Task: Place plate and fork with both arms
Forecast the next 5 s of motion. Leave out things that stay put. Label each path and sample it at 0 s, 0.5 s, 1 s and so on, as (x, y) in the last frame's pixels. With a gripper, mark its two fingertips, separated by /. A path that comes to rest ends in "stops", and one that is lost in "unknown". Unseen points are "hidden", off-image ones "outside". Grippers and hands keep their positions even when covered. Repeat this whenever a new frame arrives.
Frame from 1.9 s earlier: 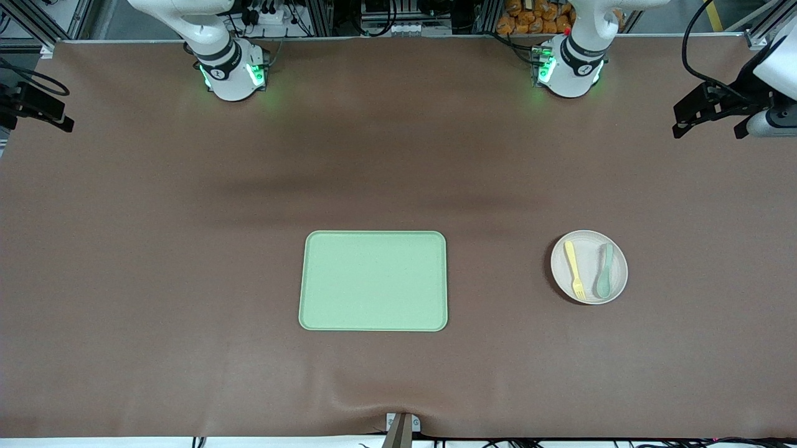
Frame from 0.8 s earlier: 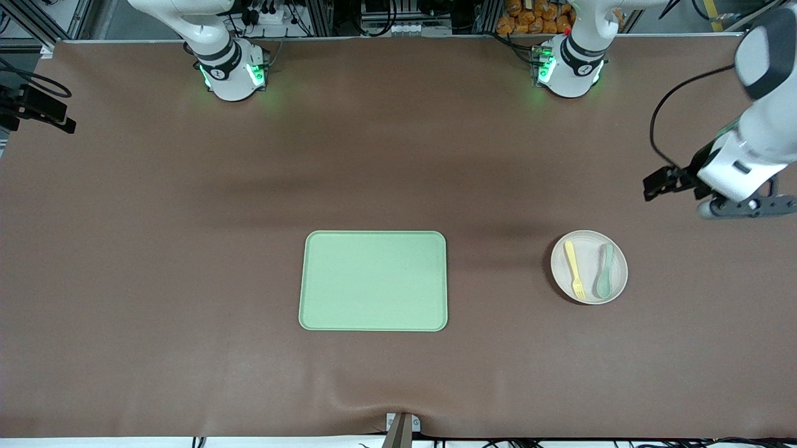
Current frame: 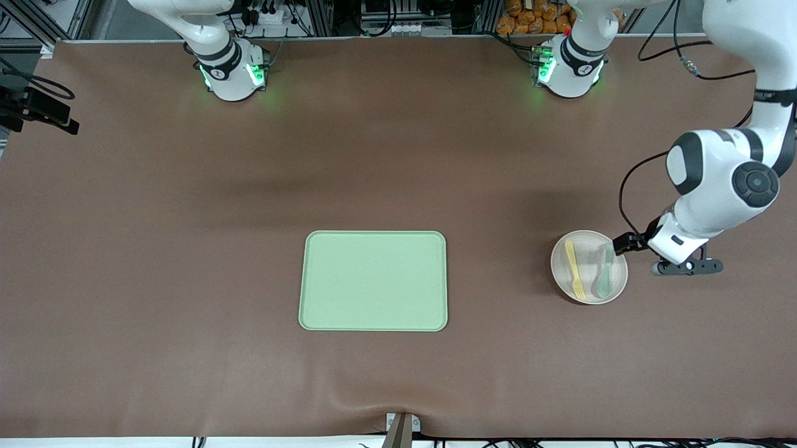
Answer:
round beige plate: (589, 268) (589, 268) (589, 268) (589, 268) (589, 268) (589, 268) (590, 268) (590, 272) (577, 282) (551, 296) (521, 308)
yellow fork: (574, 270) (574, 270) (574, 270) (574, 270) (574, 270) (574, 270) (575, 271) (578, 276) (565, 285) (538, 301) (507, 314)
pale green spoon: (605, 271) (605, 271) (605, 271) (605, 271) (605, 271) (605, 271) (606, 272) (608, 276) (596, 284) (570, 298) (542, 309)
robot's left gripper: (618, 254)/(654, 252) (610, 268)/(642, 265) (613, 269)/(630, 267) (611, 268)/(627, 266) (617, 268)/(632, 266) (616, 268)/(631, 266) (615, 270)/(628, 269) (619, 272)/(624, 271) (610, 281)/(613, 280) (587, 294)/(589, 293) (558, 301)/(559, 300)
robot's right gripper: (25, 128)/(77, 130) (27, 128)/(78, 131) (29, 128)/(80, 130) (30, 128)/(81, 130) (32, 128)/(83, 130) (45, 133)/(95, 134) (78, 149)/(126, 148) (82, 152)/(130, 150) (81, 152)/(129, 151) (79, 152)/(127, 151) (73, 152)/(121, 151)

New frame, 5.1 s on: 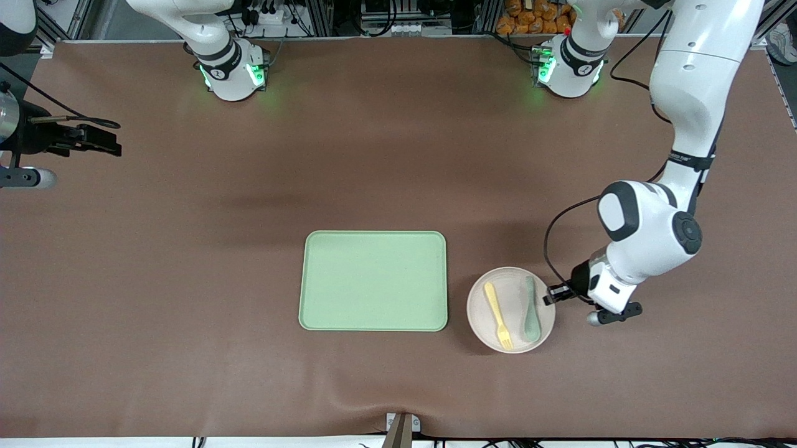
round beige plate: (511, 310) (472, 315) (426, 312) (398, 310) (391, 310) (397, 311) (397, 310) (398, 304) (400, 298) (399, 293) (398, 291)
yellow fork: (497, 316) (459, 322) (415, 319) (387, 316) (381, 316) (386, 317) (386, 316) (387, 311) (390, 304) (389, 299) (389, 296)
pale green spoon: (532, 310) (493, 313) (447, 310) (418, 308) (410, 308) (416, 309) (416, 307) (417, 302) (418, 296) stops
robot's left gripper: (545, 303)/(547, 302) (506, 305)/(508, 304) (459, 301)/(460, 300) (430, 301)/(432, 300) (423, 301)/(425, 300) (429, 301)/(430, 300) (429, 300)/(431, 300) (430, 293)/(432, 293) (432, 288)/(433, 288) (431, 283)/(432, 282) (424, 288)/(441, 284)
robot's right gripper: (72, 152)/(119, 151) (71, 152)/(119, 151) (88, 162)/(134, 160) (112, 176)/(155, 174) (148, 197)/(188, 192) (186, 221)/(225, 212) (228, 244)/(267, 232) (227, 244)/(265, 233) (215, 243)/(252, 235) stops

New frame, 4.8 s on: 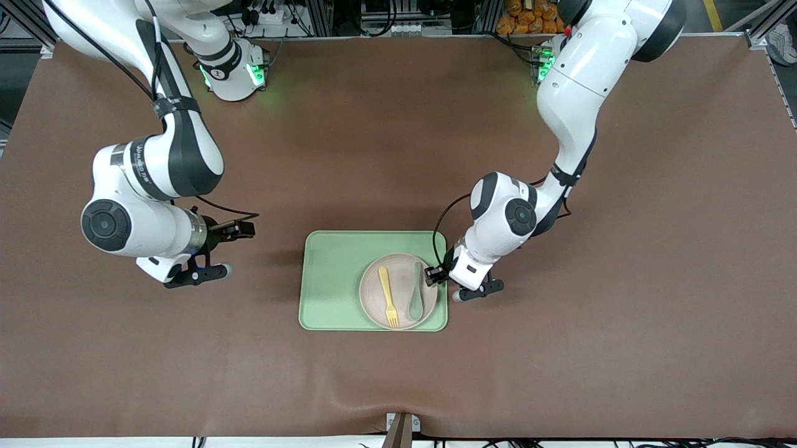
robot's left gripper: (427, 284)/(436, 281) (447, 286)/(479, 279) (559, 248)/(600, 239) (657, 195)/(704, 187) (691, 171)/(743, 165) (699, 165)/(752, 161) (689, 165)/(742, 161) (682, 170)/(735, 167) (672, 171)/(725, 169) (669, 176)/(721, 174) (667, 178)/(720, 176)
robot's right gripper: (213, 241)/(250, 233) (223, 247)/(259, 238) (272, 255)/(306, 242) (314, 273)/(347, 256) (346, 279)/(379, 264) (365, 290)/(395, 273) (371, 289)/(400, 272) (371, 291)/(400, 274) stops

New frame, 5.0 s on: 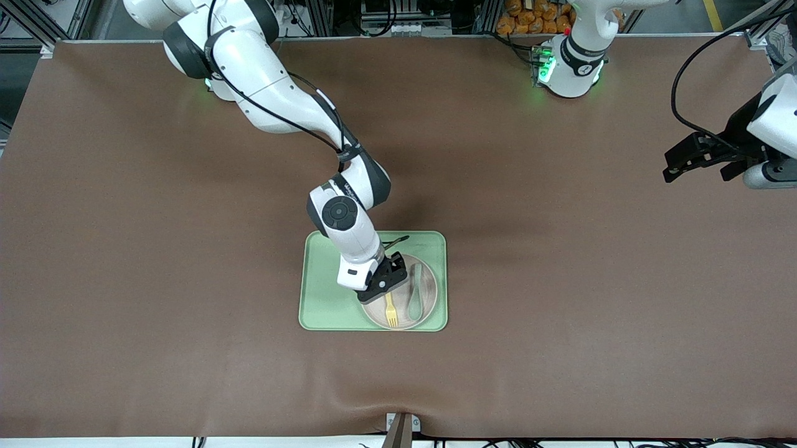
yellow fork: (389, 296) (394, 300) (394, 300) (386, 298) (366, 293) (329, 287) (327, 285) (324, 286) stops
robot's left gripper: (667, 178)/(720, 176) (670, 164)/(722, 160) (648, 152)/(705, 145) (679, 158)/(733, 147) (681, 158)/(735, 147) (680, 158)/(734, 147) (677, 157)/(731, 147) (677, 156)/(731, 146) (678, 155)/(733, 146) (688, 152)/(744, 143) (689, 152)/(745, 143)
robot's right gripper: (374, 292)/(398, 279) (385, 289)/(388, 287) (385, 289)/(388, 287) (382, 285)/(386, 284) (359, 282)/(362, 280) (326, 270)/(330, 270) (327, 269)/(330, 269) (321, 270)/(329, 270) (308, 270)/(338, 271) (284, 267)/(318, 269) (211, 235)/(250, 236)

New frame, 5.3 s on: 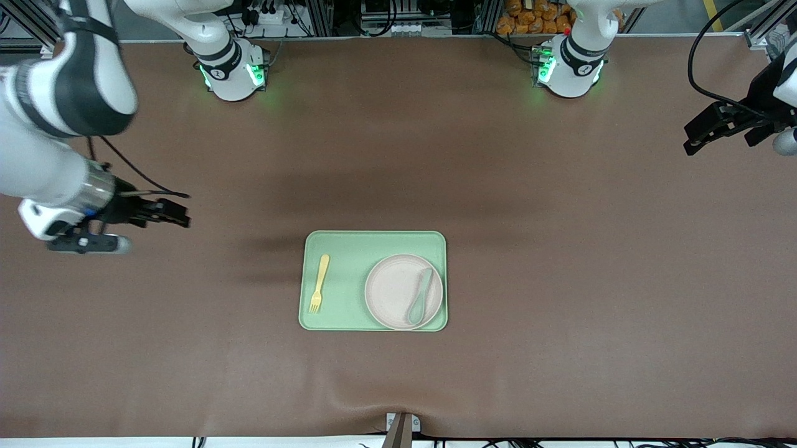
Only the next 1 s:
robot's right gripper: (145, 223)/(185, 223) (49, 183)/(96, 182) (30, 139)/(82, 140)

